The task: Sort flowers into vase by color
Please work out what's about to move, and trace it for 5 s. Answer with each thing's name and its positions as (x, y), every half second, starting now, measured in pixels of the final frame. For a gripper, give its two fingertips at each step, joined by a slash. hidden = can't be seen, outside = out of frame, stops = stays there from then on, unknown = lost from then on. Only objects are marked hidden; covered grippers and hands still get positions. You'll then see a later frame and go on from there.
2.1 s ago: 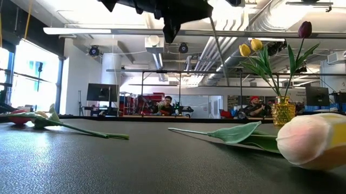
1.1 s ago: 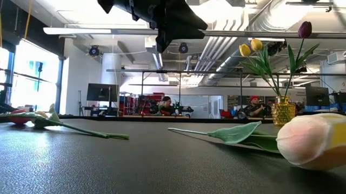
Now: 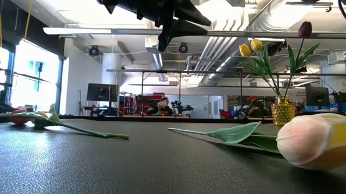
left gripper: (207, 32)/(210, 23) (205, 34)/(210, 25) (204, 35)/(209, 26) (202, 37)/(207, 29) (201, 39)/(206, 32) (201, 40)/(206, 33) (205, 34)/(207, 26) (204, 26)/(203, 17) (199, 17)/(196, 9) (193, 7)/(193, 7) (193, 35)/(206, 39)

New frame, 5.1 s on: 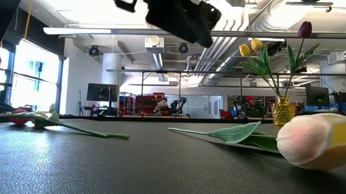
pink and yellow tulip: (281, 139) (281, 139) (282, 139) (277, 135) (258, 29) hidden hidden hidden hidden hidden hidden
left gripper: (194, 41)/(208, 46) (195, 102)/(213, 102) (201, 136)/(211, 133) (207, 139)/(211, 137) (215, 52)/(220, 49) outside outside outside outside outside outside

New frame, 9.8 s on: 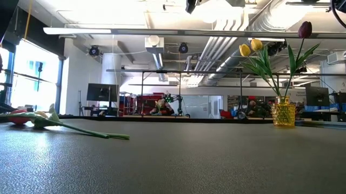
left gripper: outside outside outside (226, 8)/(230, 2) (216, 20)/(220, 13) (193, 39)/(197, 33) (135, 31)/(141, 29) (97, 51)/(105, 49) (47, 96)/(58, 95) (40, 112)/(51, 110) (44, 118)/(56, 117)

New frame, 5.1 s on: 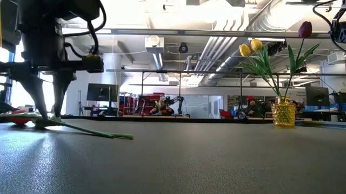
red tulip: (48, 122) (48, 123) (45, 126) (38, 127) (54, 125) (63, 116) (71, 106) (79, 95) (115, 48) (169, 9) (200, 6)
cream tulip: (68, 125) (70, 126) (77, 127) (91, 129) (90, 132) (88, 135) (86, 138) (84, 142) stops
left gripper: (45, 120)/(57, 118) (38, 124)/(51, 122) (38, 129)/(49, 128) (37, 130)/(43, 129) (30, 130)/(37, 130) (37, 122)/(43, 121) (47, 111)/(52, 111) (57, 101)/(61, 100) (121, 45)/(124, 43) (161, 1)/(163, 0) outside

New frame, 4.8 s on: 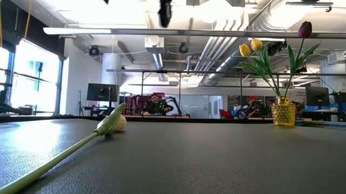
red tulip: (192, 5) (213, 7) (230, 8) (237, 5) (292, 16) hidden hidden hidden hidden hidden hidden
left gripper: outside outside outside outside outside outside outside outside (188, 0)/(192, 0) (189, 5)/(193, 0) (174, 23)/(179, 16)

